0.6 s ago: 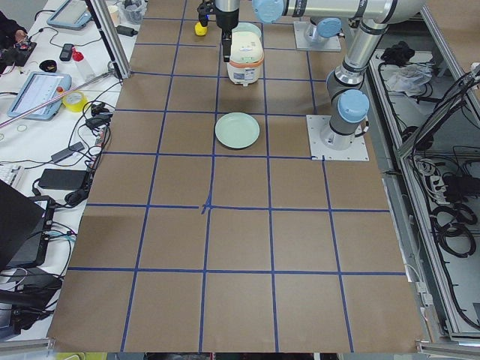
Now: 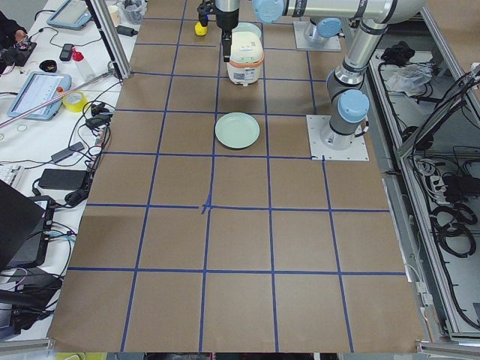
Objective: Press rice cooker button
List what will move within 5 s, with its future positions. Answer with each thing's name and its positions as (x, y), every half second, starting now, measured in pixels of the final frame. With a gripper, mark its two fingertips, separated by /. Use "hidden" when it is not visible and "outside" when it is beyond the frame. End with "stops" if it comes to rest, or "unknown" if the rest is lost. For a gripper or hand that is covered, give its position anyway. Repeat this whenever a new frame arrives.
right gripper: (227, 16)/(227, 15) (227, 16)/(227, 15) (227, 16)/(227, 15) (228, 17)/(228, 15) (229, 17)/(229, 16) (233, 18)/(233, 17) (237, 20)/(237, 19) (239, 24)/(239, 23) (241, 29)/(241, 27) (242, 33)/(242, 31) (242, 33)/(242, 32)

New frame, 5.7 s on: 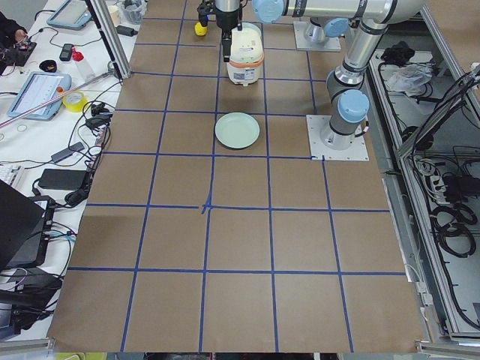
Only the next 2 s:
right gripper: (240, 31)/(240, 29) (237, 25)/(237, 24) (234, 20)/(234, 19) (230, 18)/(230, 17) (227, 17)/(227, 15)

